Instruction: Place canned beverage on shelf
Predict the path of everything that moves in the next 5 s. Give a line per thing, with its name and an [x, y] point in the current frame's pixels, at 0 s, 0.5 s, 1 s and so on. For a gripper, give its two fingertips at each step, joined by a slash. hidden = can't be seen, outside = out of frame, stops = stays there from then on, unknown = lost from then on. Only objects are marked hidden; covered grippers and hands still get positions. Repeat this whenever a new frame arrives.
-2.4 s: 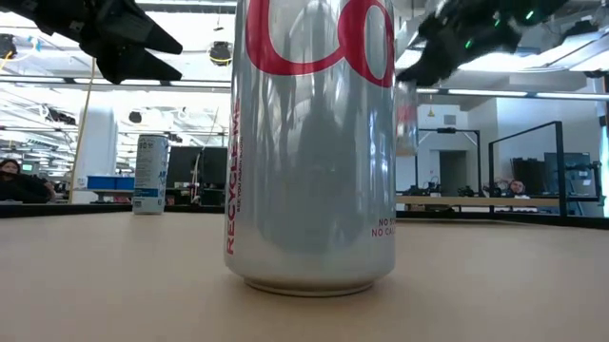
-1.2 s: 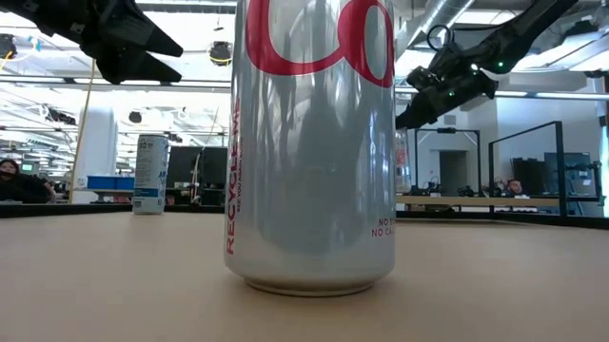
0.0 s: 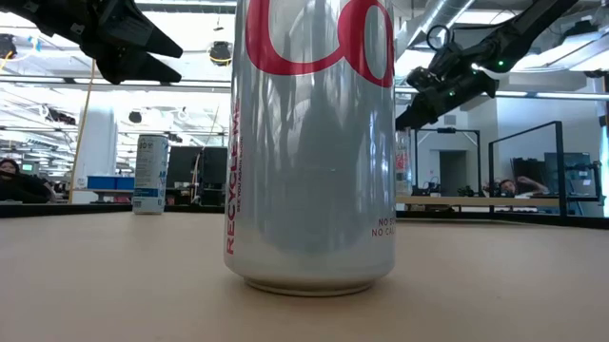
white and blue Celsius can: [150, 174] [150, 174] [150, 174] [150, 174] [150, 174] [150, 174] [150, 174] [150, 174] [160, 169] [190, 141] [193, 107]
robot's left gripper: [183, 72]/[182, 50] [183, 72]/[182, 50] [183, 71]/[181, 50] [182, 77]/[170, 48] [186, 86]/[200, 69] [148, 103]/[177, 98] [146, 130]/[176, 133] [140, 148]/[168, 155] [144, 153]/[164, 158] [185, 119]/[201, 112] [199, 57]/[193, 32]
robot's right gripper: [389, 126]/[388, 130] [389, 120]/[388, 124] [387, 52]/[377, 65] outside/[399, 32] outside/[515, 30] outside/[489, 39] [573, 2]/[484, 49] [572, 2]/[483, 49] [556, 5]/[476, 51] [536, 35]/[465, 71] [511, 32]/[445, 65]

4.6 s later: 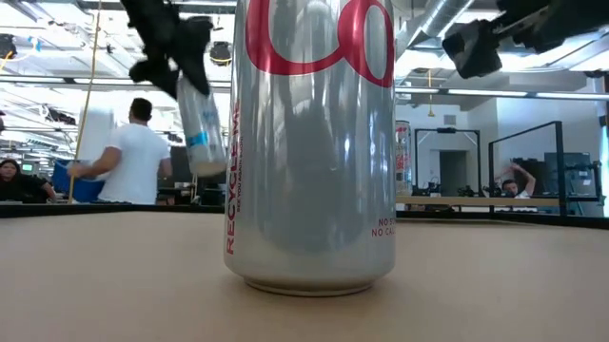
white and blue Celsius can: [201, 123] [191, 102] [204, 115] [205, 125] [193, 116] [191, 115] stops
robot's left gripper: [192, 104]/[206, 93] [201, 56]/[192, 30] [229, 87]/[214, 61] [233, 83]/[215, 40] [243, 56]/outside [236, 58]/outside [287, 12]/outside [231, 32]/[224, 12] [217, 27]/outside stops
robot's right gripper: [533, 41]/[464, 73] [506, 28]/[439, 59] [515, 51]/[435, 78] [509, 56]/[430, 77] [510, 56]/[431, 78] [510, 57]/[431, 79] outside outside outside/[229, 22] outside/[226, 28] [197, 9]/[221, 63]

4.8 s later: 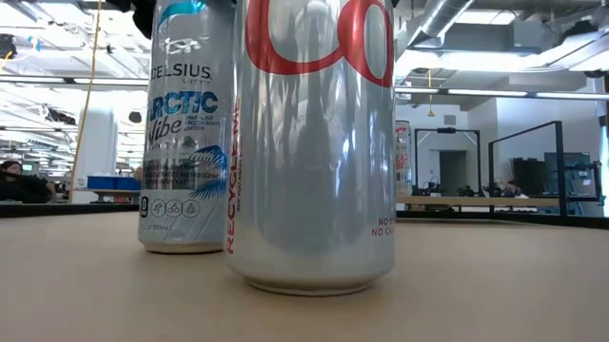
robot's left gripper: [218, 26]/outside [217, 28]/outside [217, 28]/outside [216, 32]/outside [216, 32]/outside [217, 29]/outside [218, 32]/outside [221, 37]/[215, 6] stops
robot's right gripper: outside/[228, 46] [193, 7]/[219, 63] [190, 2]/[219, 59] [202, 6]/[219, 43] outside [376, 39]/[372, 52] [359, 98]/[357, 107] [356, 109]/[354, 116] stops

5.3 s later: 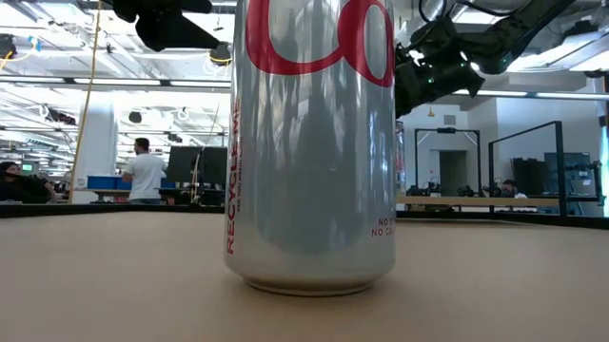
robot's right gripper: [354, 108]/[353, 115] [352, 115]/[353, 121] [356, 107]/[356, 114] [356, 99]/[355, 107] [351, 104]/[352, 110] [351, 101]/[353, 110] [362, 64]/[361, 76] [375, 107]/[373, 109] [354, 140]/[354, 140] [347, 152]/[347, 152] [352, 157]/[352, 157]

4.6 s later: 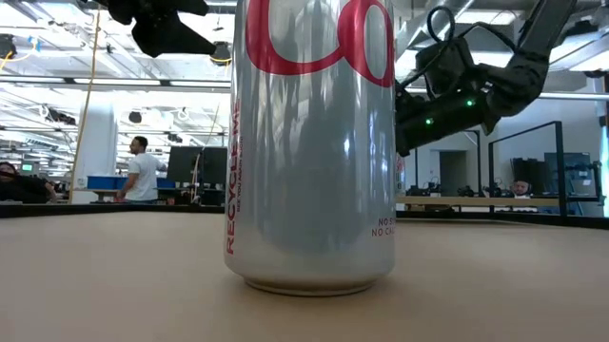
robot's left gripper: [216, 45]/[208, 10] [216, 45]/[208, 10] [215, 48]/[205, 10] [223, 63]/[214, 31] [235, 62]/[215, 31] [246, 48]/[221, 25] [252, 53]/[223, 32] stops
robot's right gripper: [349, 154]/[349, 154] [351, 157]/[351, 157] [384, 119]/[384, 119] outside outside outside outside outside outside outside outside

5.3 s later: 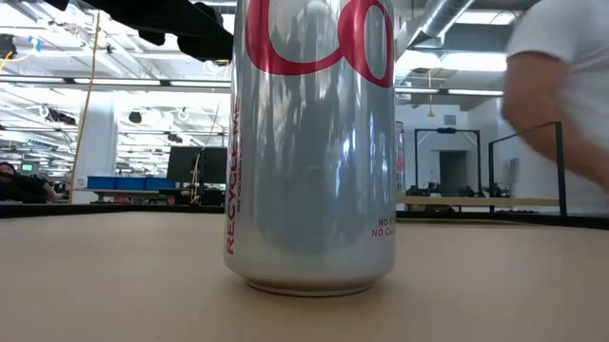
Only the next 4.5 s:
white and pink Celsius can: hidden hidden hidden [595, 84] [524, 65] [472, 121] [451, 146] [455, 167] stops
robot's left gripper: [251, 51]/[220, 29] [251, 51]/[220, 29] [252, 50]/[222, 28] [255, 45]/[225, 22] [252, 52]/[220, 31] [253, 50]/[222, 27] [256, 59]/[230, 38] stops
robot's right gripper: outside outside outside outside [560, 29]/[551, 55] [495, 95]/[494, 104] [476, 113]/[473, 123] [479, 131]/[473, 139] [480, 129]/[473, 139] [492, 98]/[488, 113]

